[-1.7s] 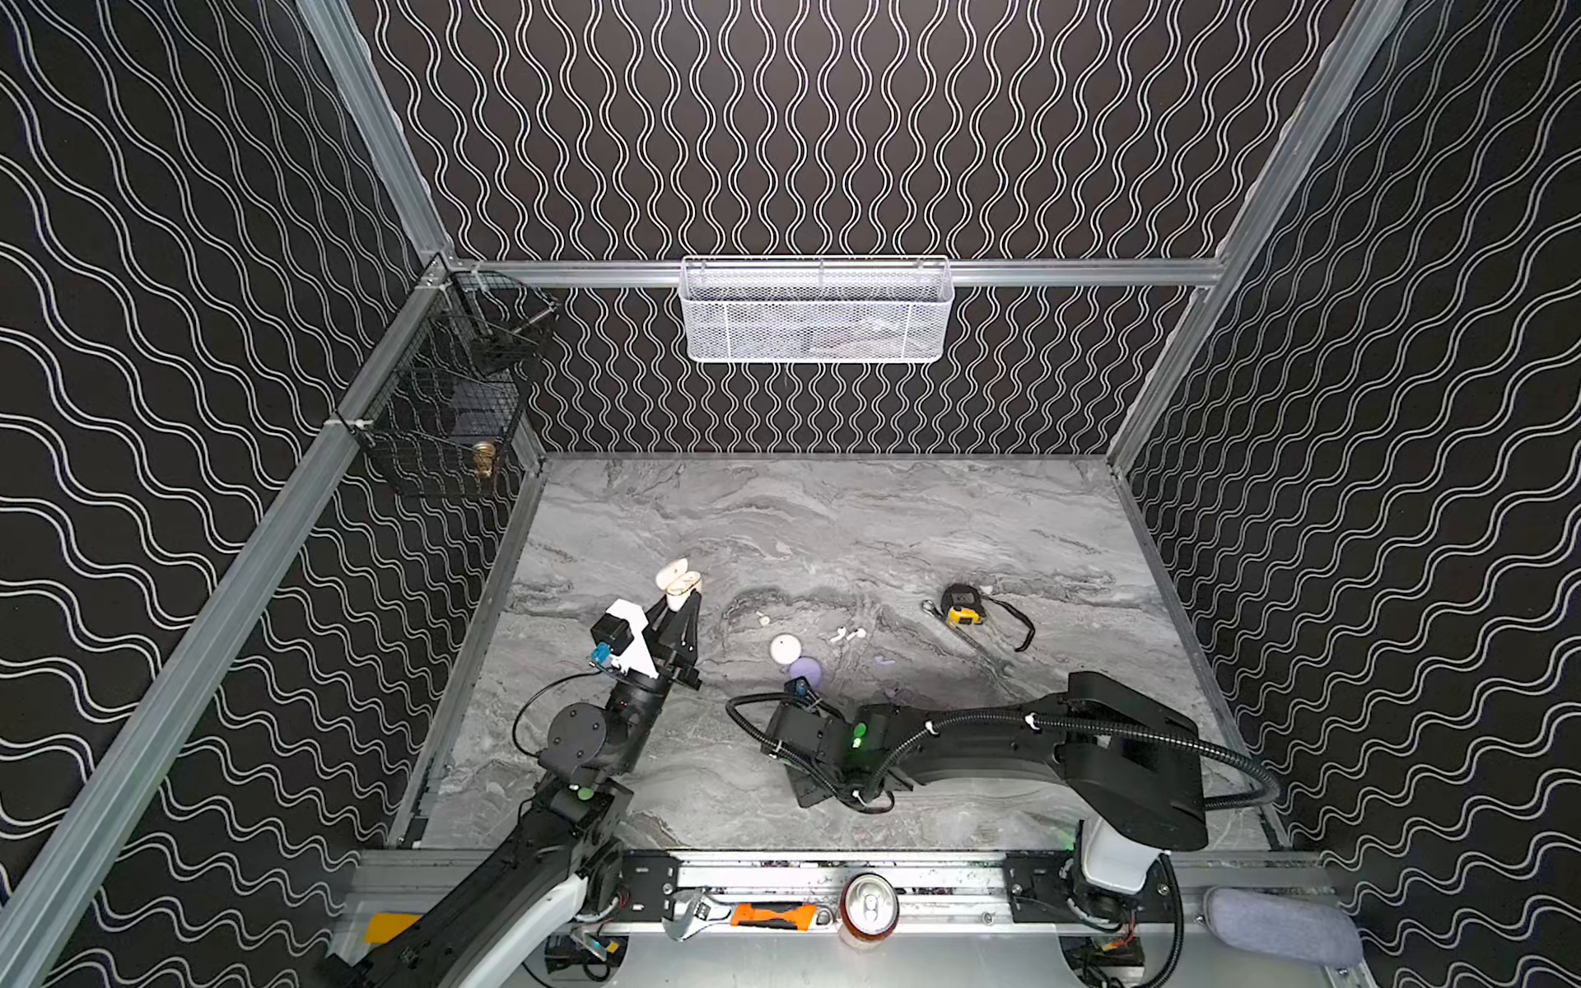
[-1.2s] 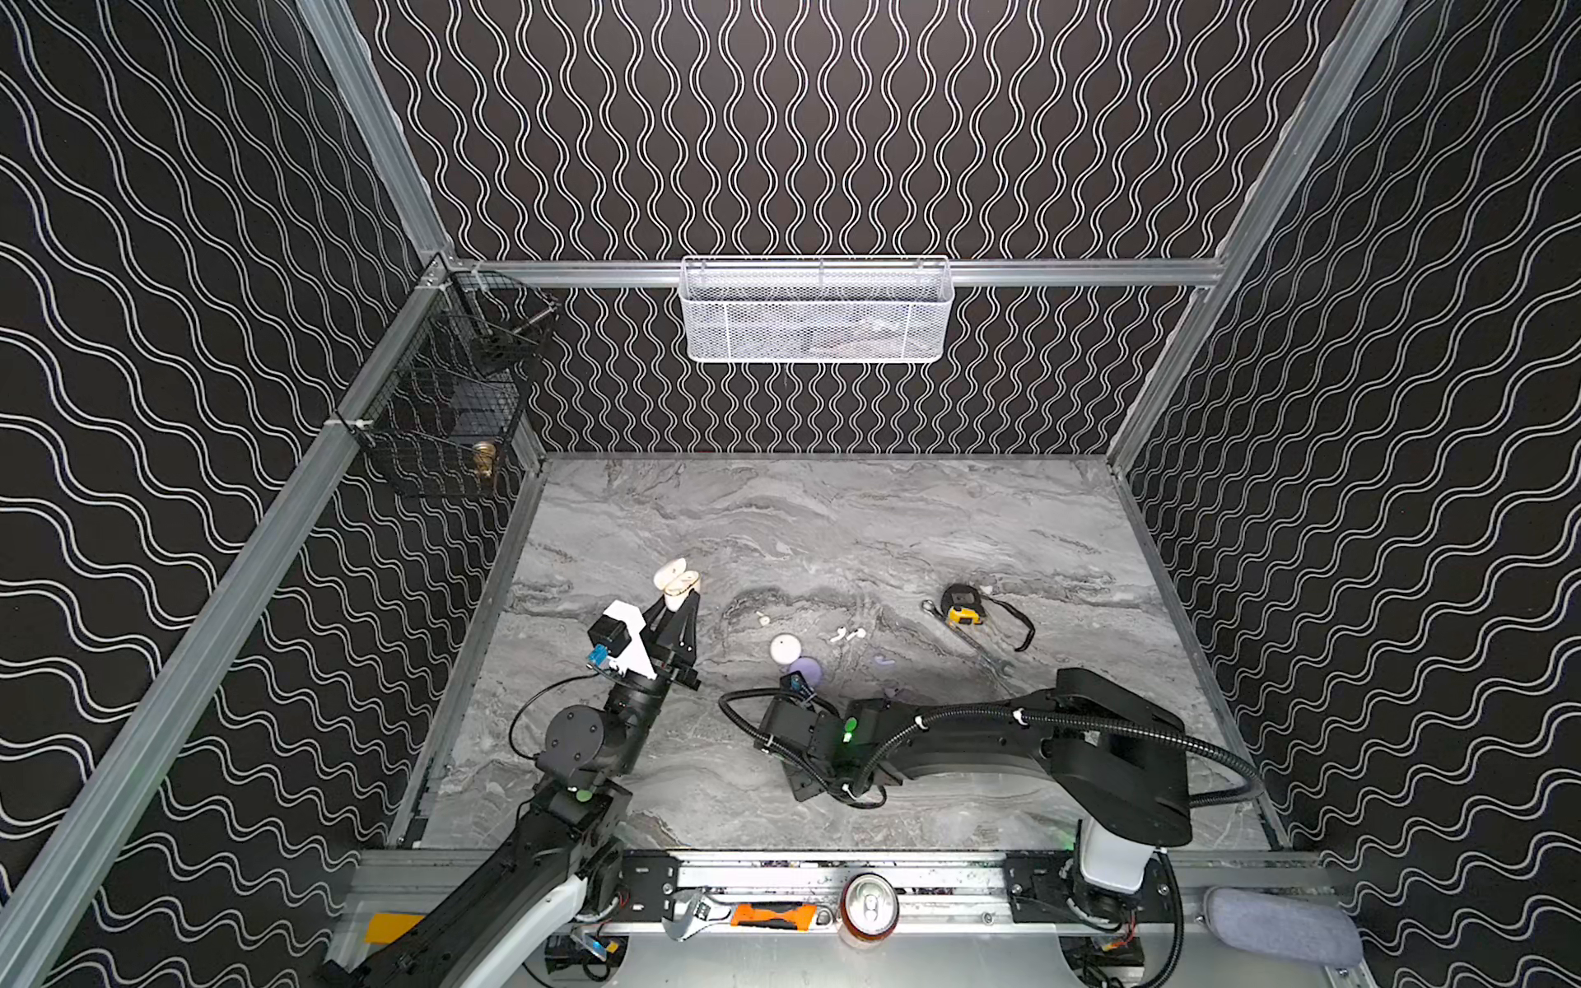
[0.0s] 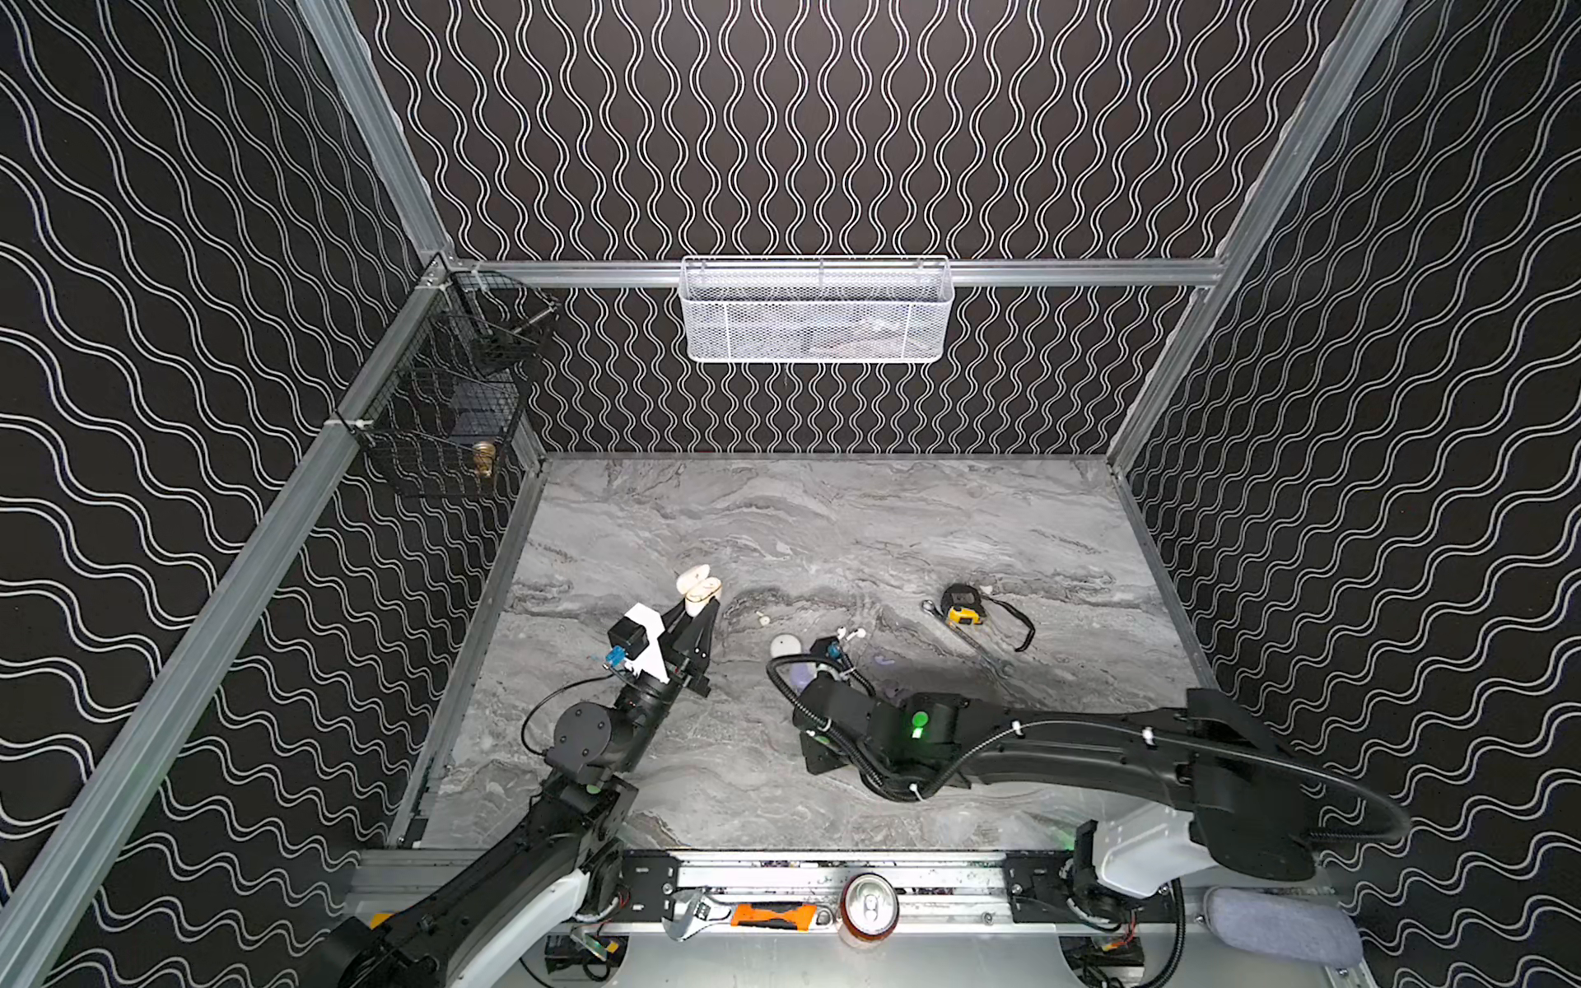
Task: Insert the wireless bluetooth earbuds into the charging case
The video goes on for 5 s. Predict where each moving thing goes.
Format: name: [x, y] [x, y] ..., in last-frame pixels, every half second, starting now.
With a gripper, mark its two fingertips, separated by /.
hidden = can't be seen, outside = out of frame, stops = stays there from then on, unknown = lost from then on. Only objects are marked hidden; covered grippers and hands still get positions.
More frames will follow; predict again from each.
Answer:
cream charging case: [699, 588] [711, 600] [714, 607] [714, 613] [710, 617] [709, 617] [709, 620] [707, 615] [711, 613] [715, 611] [726, 610]
robot's left gripper: [700, 594]/[712, 600] [716, 606]/[727, 615] [721, 615]/[731, 626] [719, 618]/[729, 629] [717, 620]/[727, 631] [717, 621]/[727, 632] [715, 623]/[726, 634] [712, 620]/[722, 631] [712, 616]/[723, 627] [718, 614]/[728, 625] [726, 616]/[736, 628]
robot's right gripper: [806, 726]/[813, 723] [795, 609]/[802, 606] [776, 566]/[783, 564] [737, 580]/[744, 577] [731, 592]/[738, 588] [730, 593]/[737, 589] [732, 610]/[739, 605] [718, 621]/[737, 608] [711, 631]/[724, 620] [777, 608]/[785, 602] [758, 608]/[762, 606]

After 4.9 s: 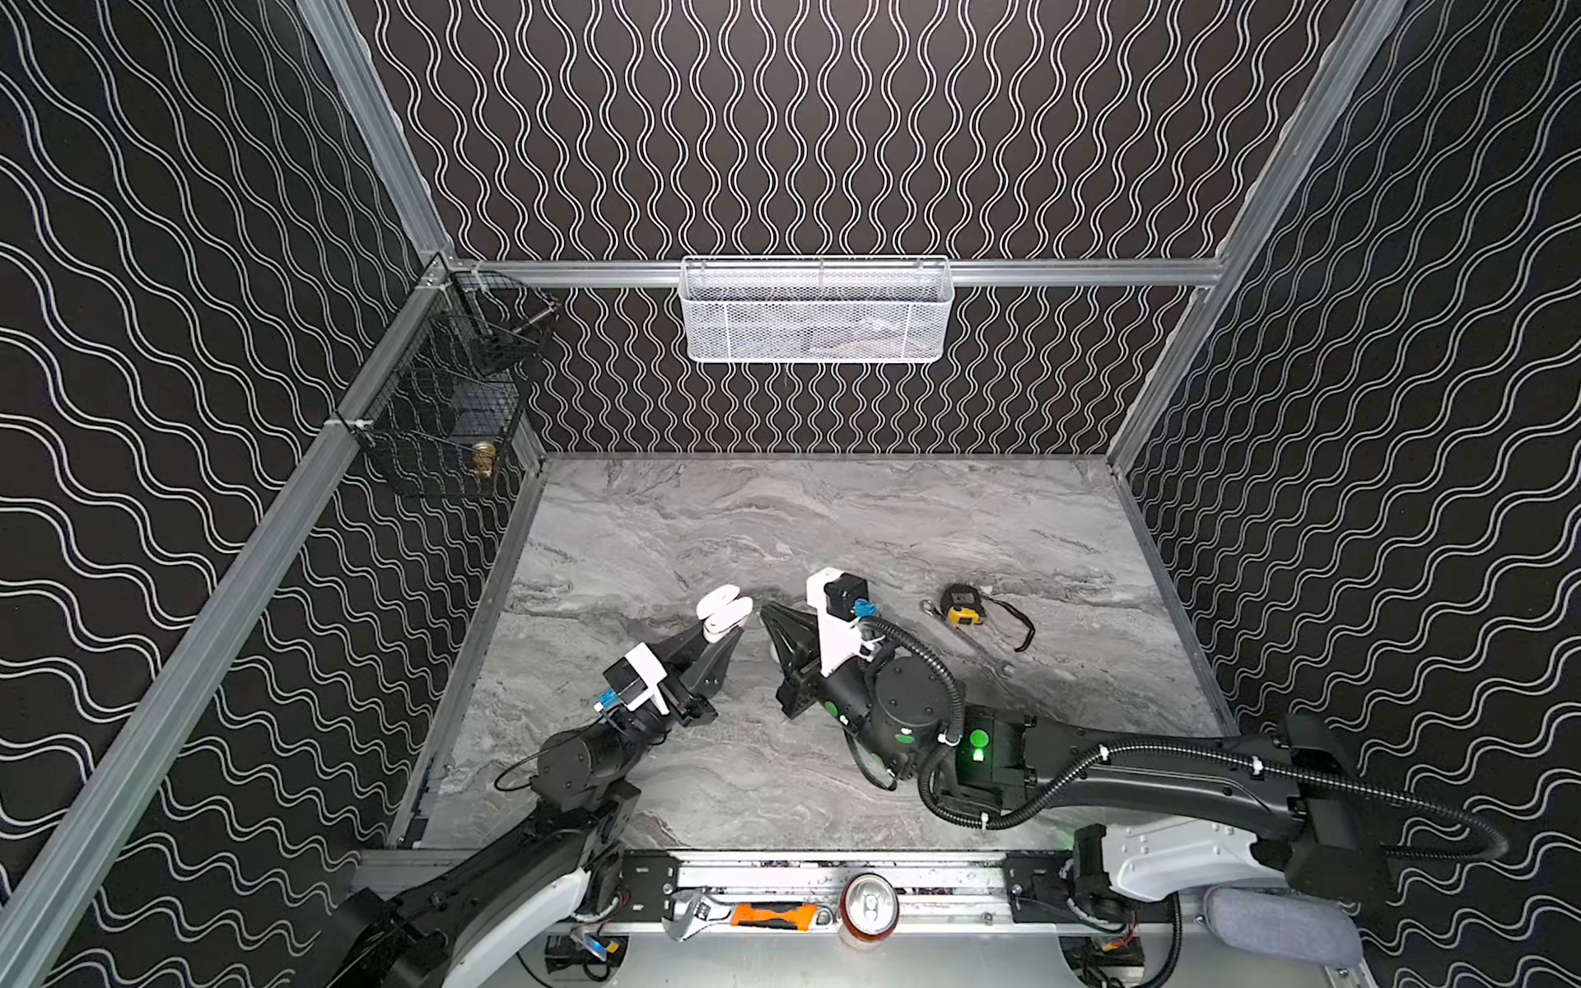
cream charging case: [724, 610] [734, 608] [745, 607] [755, 605] [769, 610] [783, 620] stops
robot's left gripper: [725, 616]/[736, 627] [727, 616]/[737, 627] [733, 612]/[743, 624] [754, 612]/[763, 624] [765, 616]/[773, 629] [783, 626]/[790, 640] stops
robot's right gripper: [765, 609]/[768, 607] [744, 608]/[748, 605] [760, 599]/[785, 579] [802, 636]/[811, 613] [811, 630]/[817, 603] [822, 632]/[825, 606] [809, 630]/[811, 609] [823, 642]/[826, 611] [821, 638]/[823, 616] [825, 631]/[826, 610] [817, 633]/[817, 619]

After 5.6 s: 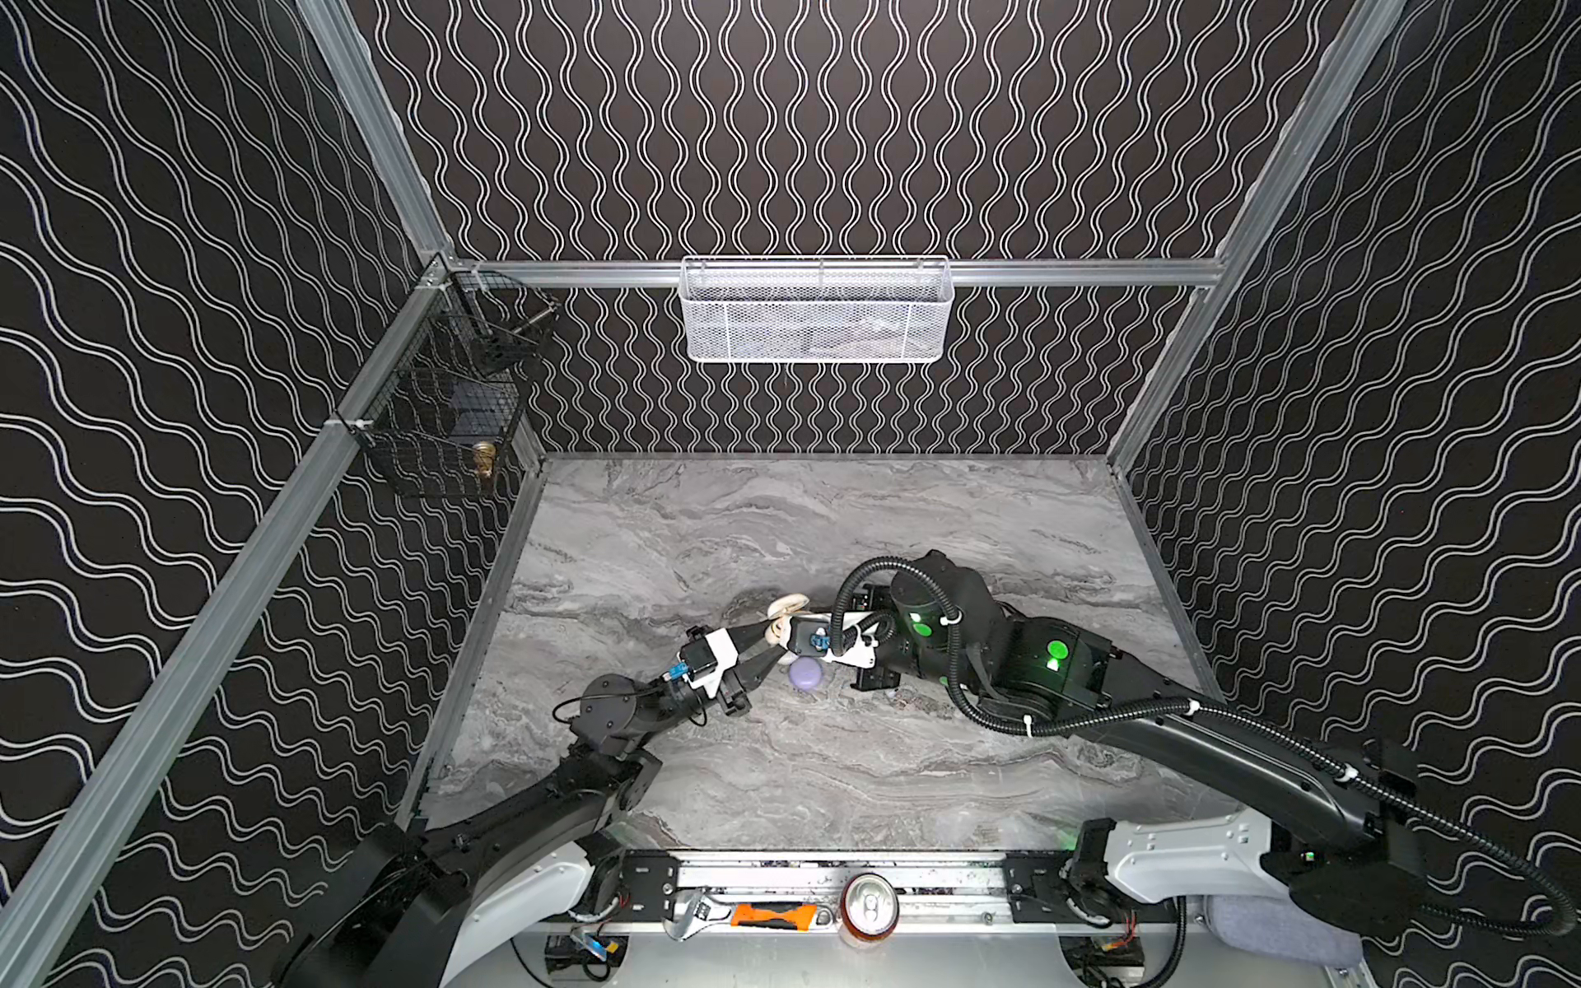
cream charging case: [786, 617] [781, 615] [793, 630] [747, 607] [700, 585] [677, 580] stops
robot's left gripper: [789, 623]/[797, 637] [783, 616]/[792, 629] [792, 632]/[799, 645] [769, 608]/[777, 620] [710, 589]/[720, 595] [683, 589]/[695, 592] stops
robot's right gripper: [810, 625]/[812, 611] [799, 618]/[803, 601] [797, 610]/[809, 581] [895, 571]/[931, 552] [796, 587]/[824, 578] [754, 604]/[782, 594] [759, 616]/[783, 605] [791, 625]/[816, 613] [779, 600]/[806, 591] [758, 606]/[781, 598] [761, 616]/[783, 608]

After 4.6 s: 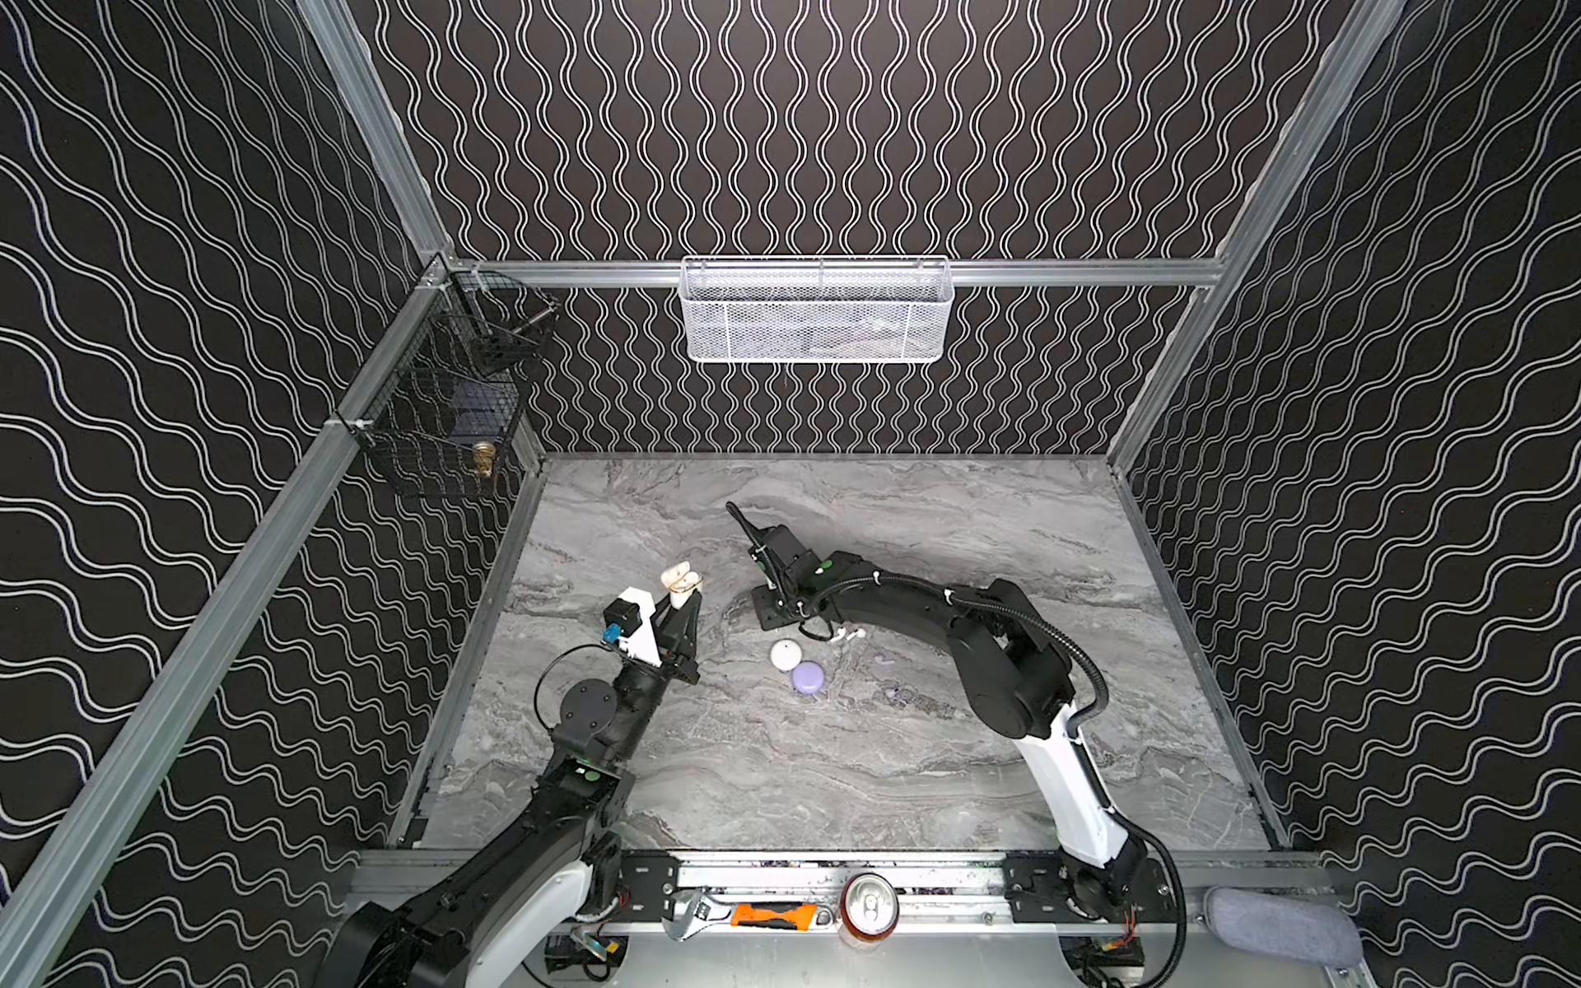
cream charging case: [679, 583] [679, 583] [681, 583] [682, 583] [682, 583] [685, 584] [703, 592] [717, 599] stops
robot's left gripper: [685, 590]/[696, 594] [685, 590]/[697, 594] [685, 590]/[697, 594] [686, 590]/[698, 594] [687, 590]/[699, 594] [686, 590]/[698, 594] [699, 596]/[711, 602] [723, 607]/[733, 616] stops
robot's right gripper: [759, 609]/[782, 600] [763, 616]/[783, 609] [765, 618]/[782, 610] [762, 622]/[776, 616] [765, 623]/[776, 618] [765, 623]/[774, 620] [775, 579]/[785, 576] [737, 591]/[747, 585] [713, 600]/[723, 592] stops

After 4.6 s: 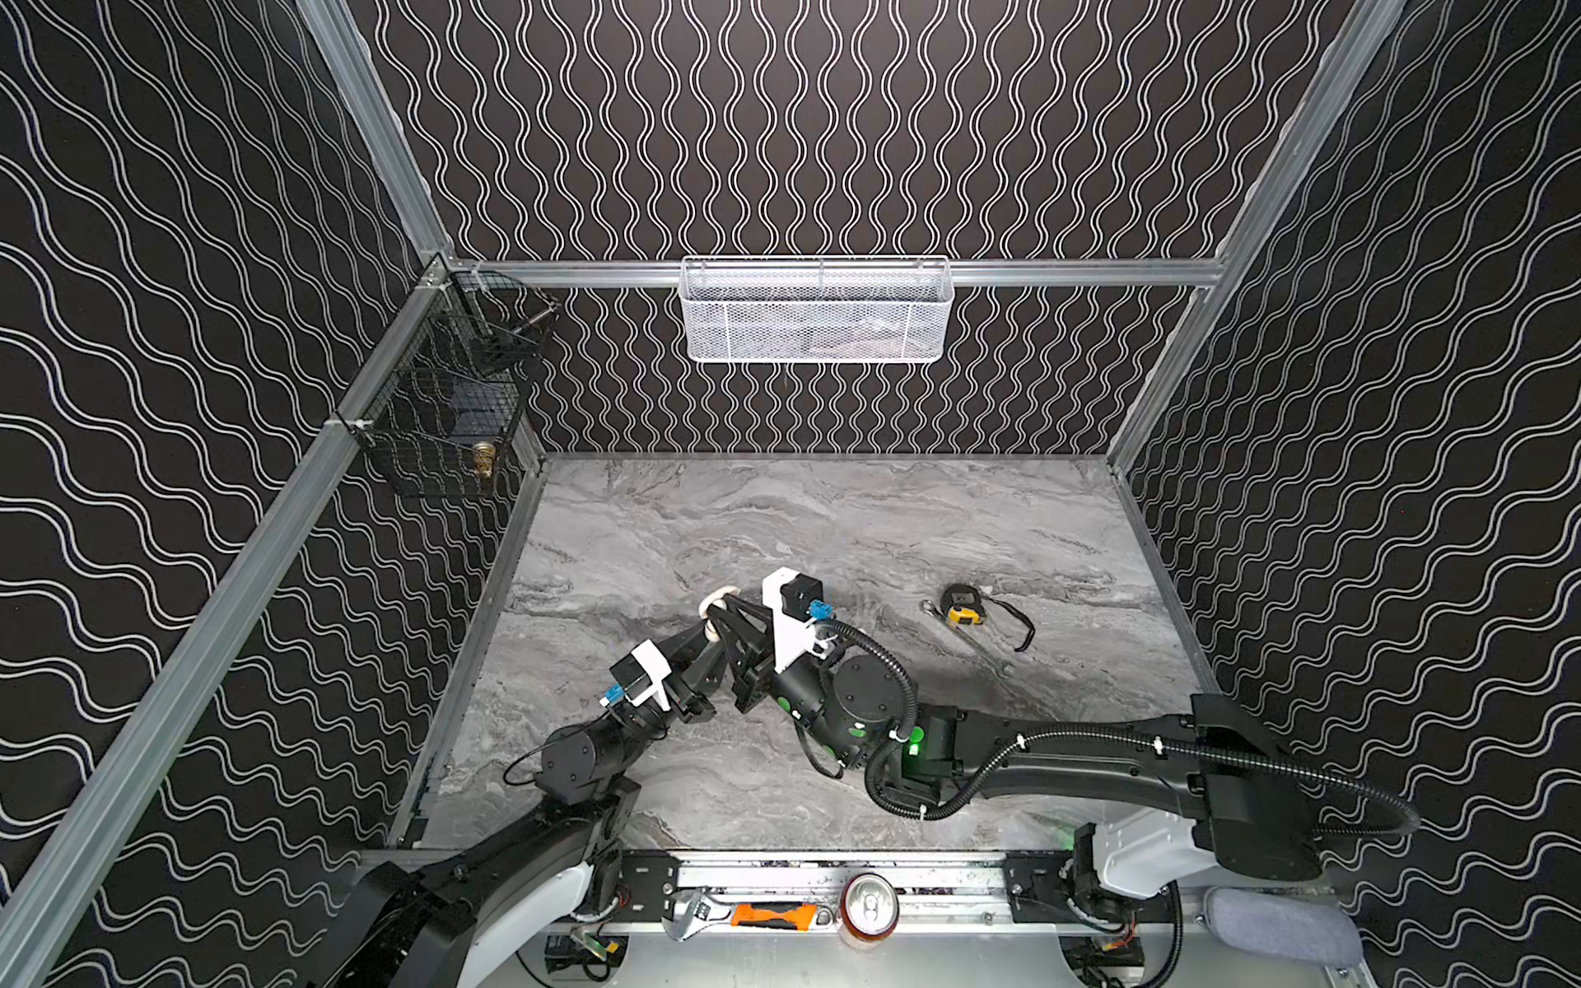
cream charging case: [719, 610] [719, 610] [719, 610] [721, 610] [734, 609] [747, 614] [756, 615] [784, 630] [793, 641] [753, 609] [704, 568]
cream earbud: hidden hidden hidden [720, 622] [726, 620] hidden [754, 627] [777, 642] hidden hidden hidden
robot's left gripper: [726, 616]/[736, 627] [725, 616]/[735, 628] [724, 617]/[734, 628] [724, 616]/[735, 626] [739, 614]/[748, 625] [751, 619]/[759, 631] [755, 620]/[764, 633] [788, 637]/[794, 652] [793, 639]/[799, 654] [741, 569]/[751, 575] [705, 577]/[715, 575]
robot's right gripper: [713, 607]/[723, 601] [711, 610]/[721, 603] [714, 623]/[725, 618] [704, 636]/[731, 620] [777, 592]/[795, 582] [741, 612]/[748, 607] [760, 608]/[773, 600] [809, 537]/[828, 525] [779, 600]/[792, 584] [844, 591]/[876, 568] [842, 604]/[879, 594]

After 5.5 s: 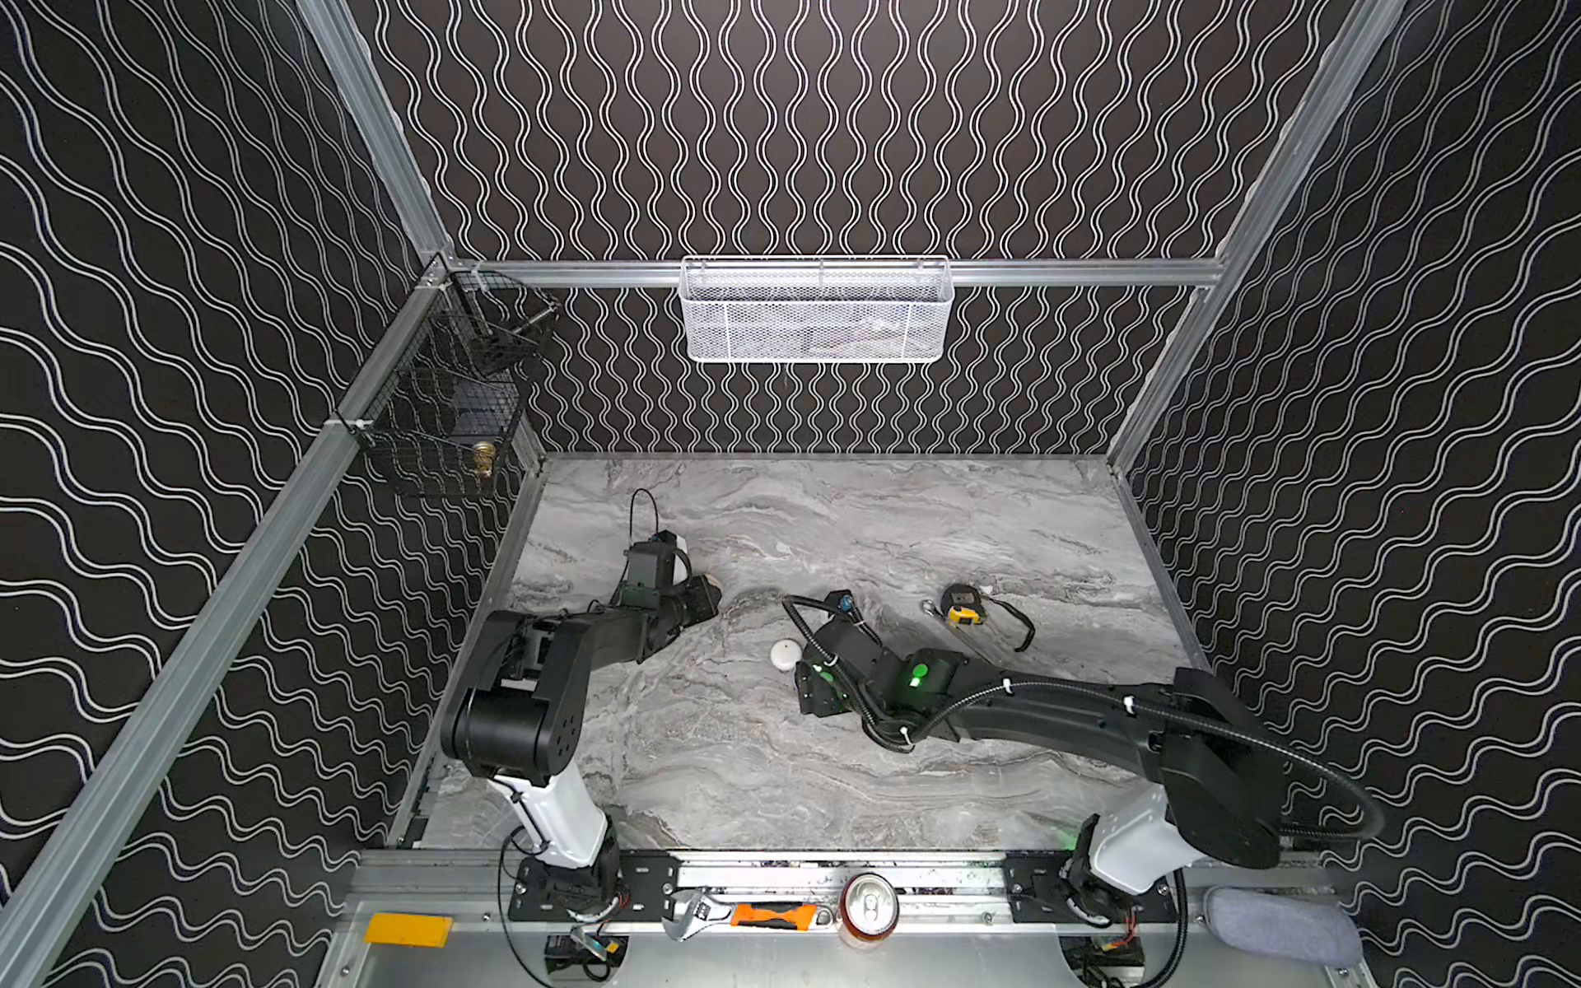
robot's left gripper: [709, 595]/[718, 592] [690, 598]/[714, 584] [660, 604]/[696, 585] [653, 596]/[691, 579] stops

